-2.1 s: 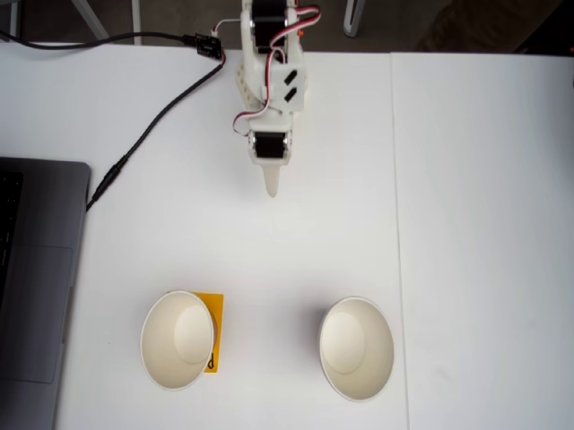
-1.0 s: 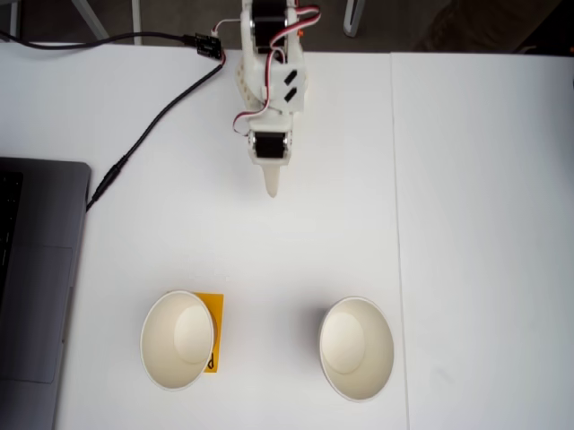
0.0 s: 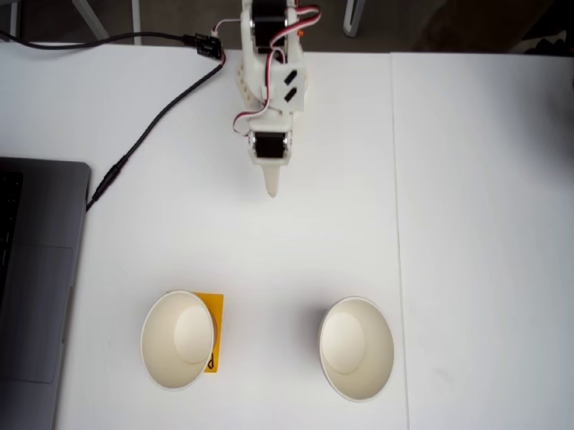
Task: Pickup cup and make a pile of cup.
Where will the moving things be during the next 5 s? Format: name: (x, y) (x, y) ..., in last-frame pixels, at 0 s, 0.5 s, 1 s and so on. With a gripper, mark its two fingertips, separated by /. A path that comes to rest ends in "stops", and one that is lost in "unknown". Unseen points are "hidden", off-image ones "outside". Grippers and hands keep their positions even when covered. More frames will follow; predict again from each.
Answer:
white robot gripper: (273, 195)/(273, 192) (273, 195)/(273, 192) (273, 195)/(273, 192) (273, 199)/(273, 195) (271, 222)/(271, 217) (254, 257)/(254, 251) (210, 297)/(220, 263) (182, 313)/(201, 253) (176, 324)/(198, 255) (171, 327)/(195, 257) (167, 318)/(193, 252)

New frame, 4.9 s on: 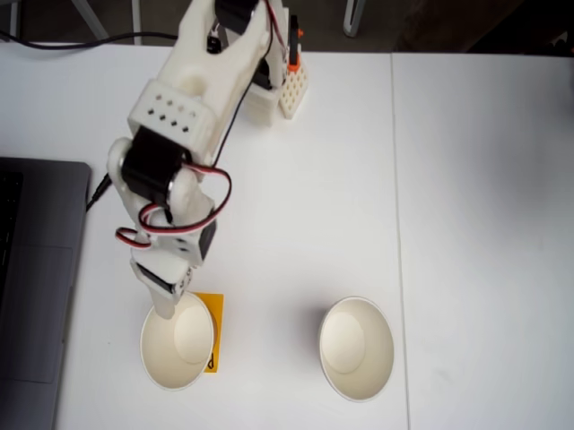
paper cup with yellow note: (179, 340) (179, 340) (179, 340) (179, 340) (179, 340) (179, 340) (178, 338) (175, 336) (175, 342) (213, 344) (295, 336)
white robot gripper: (167, 317)/(193, 251) (169, 321)/(194, 255) (180, 334)/(200, 268) (190, 338)/(206, 273) (191, 336)/(205, 278) (186, 326)/(199, 282) (183, 313)/(193, 285) (185, 301)/(190, 288) (184, 311)/(188, 300) (218, 315)/(220, 303) (294, 305)/(293, 292)

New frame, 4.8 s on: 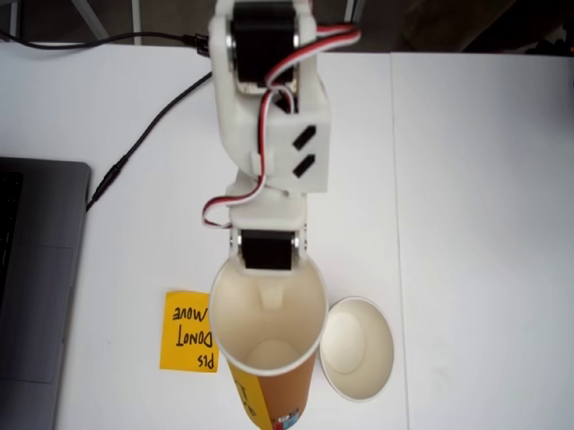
paper cup with yellow note: (269, 340) (335, 331) (401, 322) (392, 320) (384, 319) (379, 326) (376, 327) (376, 330) (375, 334) (371, 336) (368, 338)
white robot gripper: (271, 308)/(271, 296) (328, 300)/(326, 287) (386, 291)/(382, 279) (381, 284)/(378, 273) (376, 280)/(373, 271) (373, 288)/(370, 278) (371, 289)/(368, 279) (370, 292)/(368, 282) (370, 295)/(367, 285) (366, 297)/(364, 287) (363, 299)/(361, 289)

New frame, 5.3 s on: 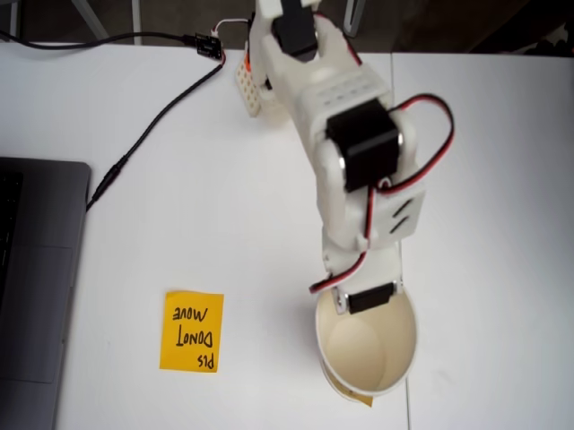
paper cup with yellow note: (366, 340) (365, 340) (367, 339) (374, 331) (382, 324) (376, 333) (365, 346) (362, 348) stops
white robot gripper: (361, 300)/(359, 290) (360, 301)/(358, 291) (361, 301)/(358, 291) (368, 294)/(365, 284) (375, 287)/(373, 277) (380, 317)/(371, 281) (385, 355)/(368, 287) (328, 350)/(321, 276) (283, 296)/(283, 227) (276, 207)/(276, 187) (276, 200)/(276, 194)

